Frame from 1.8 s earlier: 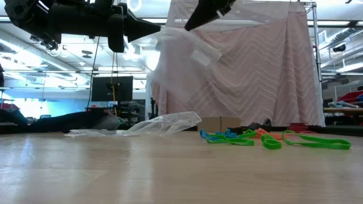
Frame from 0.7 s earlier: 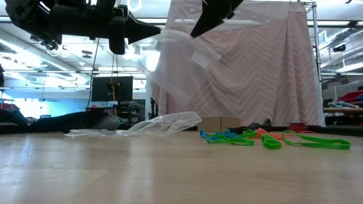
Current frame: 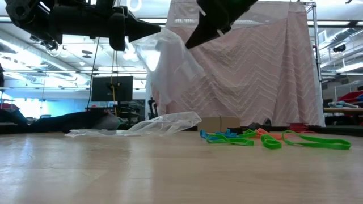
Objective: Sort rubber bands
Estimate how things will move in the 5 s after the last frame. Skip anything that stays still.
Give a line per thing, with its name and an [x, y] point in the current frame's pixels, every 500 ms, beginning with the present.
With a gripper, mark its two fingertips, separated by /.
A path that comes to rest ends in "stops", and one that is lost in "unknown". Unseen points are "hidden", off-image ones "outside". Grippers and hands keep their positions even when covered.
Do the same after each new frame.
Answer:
clear zip bag with white label: [169, 64] [174, 69] [170, 71] [166, 74] [167, 72] [170, 69] [171, 66] [169, 66] [170, 69] [173, 77] [177, 84]
robot's left gripper: [160, 28]/[160, 28] [165, 32]/[165, 32] [166, 34]/[166, 34] [168, 33]/[168, 33] [169, 36]/[169, 36] [169, 32]/[169, 32] [169, 32]/[169, 32] [169, 33]/[169, 33] [168, 42]/[168, 42] [166, 54]/[166, 54] [165, 61]/[165, 61]
robot's right gripper: [186, 46]/[186, 46] [181, 42]/[181, 42] [181, 42]/[181, 42] [171, 55]/[171, 55] [170, 46]/[170, 46] [179, 58]/[180, 58] [171, 56]/[180, 55] [171, 56]/[181, 54] [170, 58]/[180, 56] [172, 55]/[181, 53] [196, 55]/[203, 52]

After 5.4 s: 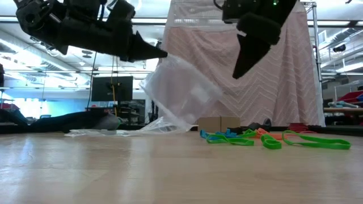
clear zip bag with white label: [179, 90] [180, 73] [170, 74] [165, 75] stops
blue rubber band: [225, 135] [225, 135] [225, 135] [225, 135] [225, 135] [218, 122] [220, 71] [253, 81] [249, 99] [245, 117] [240, 135]
blue rubber band: [221, 135] [221, 135] [221, 135] [221, 135] [221, 135] [215, 125] [214, 75] [252, 130] [249, 132] [246, 135] [243, 138]
robot's left gripper: [167, 54]/[167, 54] [157, 36]/[157, 36] [139, 34]/[139, 34] [140, 42]/[140, 42] stops
robot's right gripper: [235, 78]/[239, 76] [265, 100]/[266, 93] [224, 99]/[230, 97] [225, 123]/[233, 122] [225, 139]/[231, 136] [219, 117]/[219, 117] [222, 67]/[222, 67] [242, 78]/[243, 78] [246, 88]/[246, 88] [242, 107]/[240, 107] [235, 126]/[233, 123]

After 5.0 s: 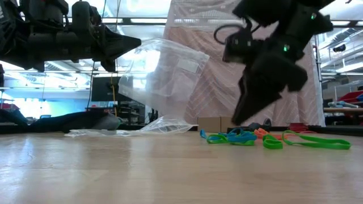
clear zip bag with white label: [164, 77] [164, 77] [164, 77] [166, 69] [168, 60] [168, 59] [169, 59] [170, 60] [170, 59] [163, 60] [155, 61]
blue rubber band: [240, 135] [238, 130] [211, 60] [181, 6] [166, 3] [160, 1] [164, 3] [170, 7] [170, 13] [169, 21] [169, 29]
robot's left gripper: [140, 42]/[140, 42] [140, 42]/[140, 42] [140, 43]/[140, 43] [140, 35]/[140, 35] [142, 28]/[142, 28] [143, 28]/[143, 28] [143, 25]/[143, 25] [144, 27]/[144, 27] [143, 25]/[143, 25] stops
robot's right gripper: [235, 126]/[233, 123] [238, 134]/[238, 134] [212, 59]/[212, 59] [173, 1]/[173, 1] outside outside [158, 2]/[158, 2] [167, 5]/[167, 5] [165, 11]/[165, 11] [167, 25]/[167, 25] [164, 31]/[164, 31]

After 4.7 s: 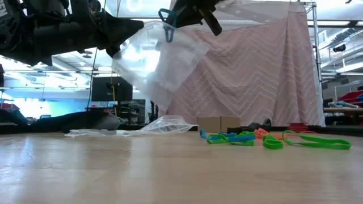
clear zip bag with white label: [159, 61] [152, 61] [153, 53] [143, 46] [134, 39] [128, 33] [179, 24] [174, 15] [176, 15] [169, 12] [160, 13]
blue rubber band: [168, 24] [170, 33] [168, 26] [162, 19] [157, 11] [154, 3] hidden hidden hidden hidden hidden
robot's left gripper: [143, 24]/[143, 24] [143, 24]/[143, 24] [146, 16]/[146, 16] [155, 8]/[155, 8] [158, 12]/[158, 12] [156, 6]/[156, 6] [154, 0]/[154, 0] outside outside outside outside
robot's right gripper: [165, 28]/[165, 28] [164, 33]/[164, 33] [158, 27]/[158, 27] [156, 25]/[156, 25] [152, 12]/[152, 12] outside outside outside outside outside outside

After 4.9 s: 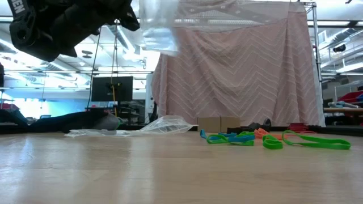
clear zip bag with white label: [159, 14] [160, 13] [161, 12] [162, 12] [163, 12] [158, 9] [150, 8] [142, 7] [133, 6] [151, 10] [169, 15]
robot's right gripper: outside outside outside outside outside outside outside outside outside [160, 2]/[160, 2] [173, 23]/[173, 23]

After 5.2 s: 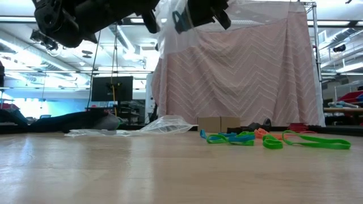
clear zip bag with white label: [176, 17] [185, 21] [192, 22] [197, 20] [193, 18] [181, 19] [176, 36] [178, 41] [182, 45] [184, 52] [188, 60]
blue rubber band: [181, 22] [187, 15] [191, 11] hidden [183, 22] [169, 23] [160, 45] [161, 48] [167, 51] [171, 57] [179, 67]
robot's left gripper: outside outside outside [184, 2]/[184, 2] [182, 3]/[182, 3] [165, 12]/[165, 12] [157, 14]/[157, 14] [159, 11]/[159, 11] [162, 12]/[162, 12] [163, 20]/[163, 20] [166, 29]/[166, 29]
robot's right gripper: [177, 31]/[177, 31] [171, 7]/[175, 11] outside/[188, 1] outside outside [256, 14]/[257, 19] [249, 44]/[251, 46] [232, 13]/[234, 20] [210, 33]/[215, 36] [204, 21]/[210, 24] [203, 28]/[203, 28]

